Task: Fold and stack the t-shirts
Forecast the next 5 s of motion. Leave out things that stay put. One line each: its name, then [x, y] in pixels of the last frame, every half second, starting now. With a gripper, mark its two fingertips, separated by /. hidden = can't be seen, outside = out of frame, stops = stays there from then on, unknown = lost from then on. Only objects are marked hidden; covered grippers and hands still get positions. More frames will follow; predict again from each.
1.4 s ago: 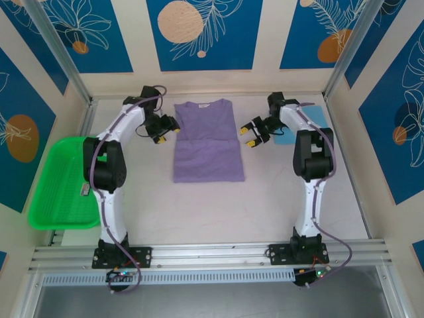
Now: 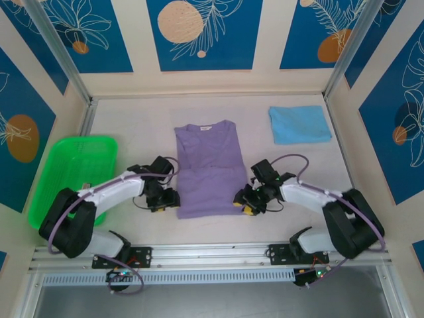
purple t-shirt: [210, 172] [211, 172] [211, 172] [211, 172] [209, 171] [209, 171] [209, 171] [210, 172] [209, 184] [209, 187] [211, 174]
robot's left gripper: [165, 209]/[176, 206] [198, 168]/[205, 166] [206, 169]/[213, 168] [205, 160]/[222, 157] [176, 181]/[191, 177] [167, 221]/[179, 216] [172, 217]/[178, 214] [172, 215]/[172, 215] [170, 229]/[170, 229] [173, 222]/[173, 222] [179, 172]/[179, 172]
robot's right gripper: [235, 204]/[243, 209] [237, 168]/[240, 170] [234, 168]/[236, 169] [233, 159]/[241, 167] [243, 188]/[254, 196] [245, 208]/[254, 216] [243, 209]/[250, 213] [248, 212]/[249, 212] [249, 225]/[249, 225] [248, 214]/[248, 214] [246, 171]/[246, 171]

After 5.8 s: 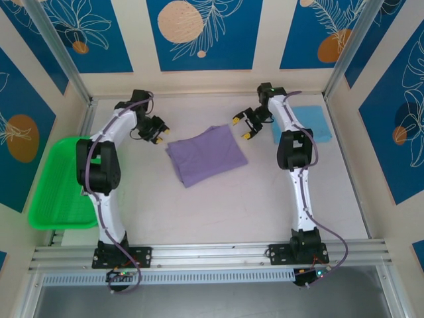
purple t-shirt: [207, 155] [207, 155] [208, 170] [203, 178] [198, 185] [202, 182] stops
robot's left gripper: [162, 140]/[167, 134] [196, 151]/[203, 145] [191, 188]/[198, 186] [182, 182]/[192, 181] [181, 163]/[181, 163] [171, 163]/[172, 163] [182, 153]/[185, 151] [196, 196]/[196, 196] [177, 205]/[178, 205] [169, 187]/[179, 185] [157, 184]/[177, 173]
robot's right gripper: [234, 125]/[242, 136] [225, 140]/[230, 146] [226, 178]/[231, 182] [227, 171]/[235, 178] [215, 161]/[219, 164] [218, 151]/[224, 157] [216, 151]/[220, 156] [200, 197]/[201, 197] [203, 204]/[204, 204] [208, 193]/[219, 199] [225, 167]/[242, 175]

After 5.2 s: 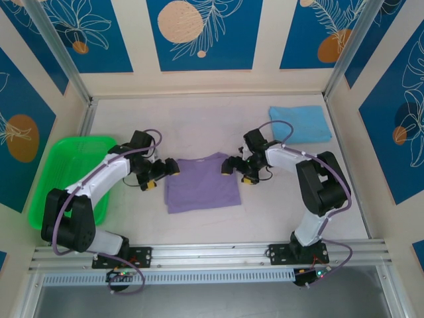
purple t-shirt: [203, 184] [198, 184] [196, 185] [195, 184] [206, 171] [240, 139] [263, 121] [274, 118] [289, 113] [293, 116] [296, 122]
robot's left gripper: [157, 185]/[176, 174] [156, 190]/[176, 180] [158, 192]/[179, 184] [155, 198]/[176, 193] [153, 189]/[175, 183] [150, 189]/[173, 181] [148, 191]/[171, 184] [148, 193]/[170, 185] [148, 193]/[171, 186] [147, 195]/[170, 189] [143, 196]/[167, 190]
robot's right gripper: [223, 174]/[241, 180] [211, 178]/[225, 180] [216, 181]/[232, 183] [220, 183]/[224, 183] [233, 169]/[234, 169] [260, 129]/[261, 129] [278, 108]/[279, 108] [286, 102]/[287, 101] [302, 97]/[303, 97] [314, 97]/[315, 97] [321, 99]/[344, 105]

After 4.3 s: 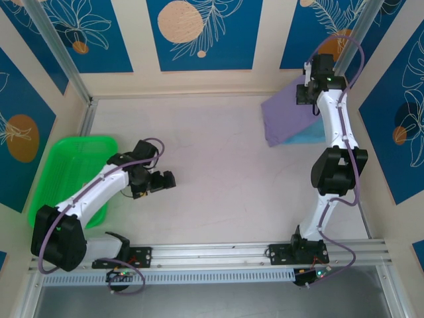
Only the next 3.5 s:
purple t-shirt: [292, 113] [295, 119] stops
robot's left gripper: [148, 194]/[171, 187] [145, 197]/[169, 191] [140, 188]/[165, 182] [116, 139]/[144, 133] [104, 173]/[131, 168] [125, 168]/[148, 169] [132, 155]/[154, 158] [129, 151]/[151, 153]
robot's right gripper: [306, 97]/[307, 97] [316, 96]/[325, 96] [317, 111]/[338, 121] [290, 101]/[309, 113] [268, 156]/[291, 159] [274, 163]/[296, 167] [274, 149]/[296, 153] [271, 156]/[292, 157]

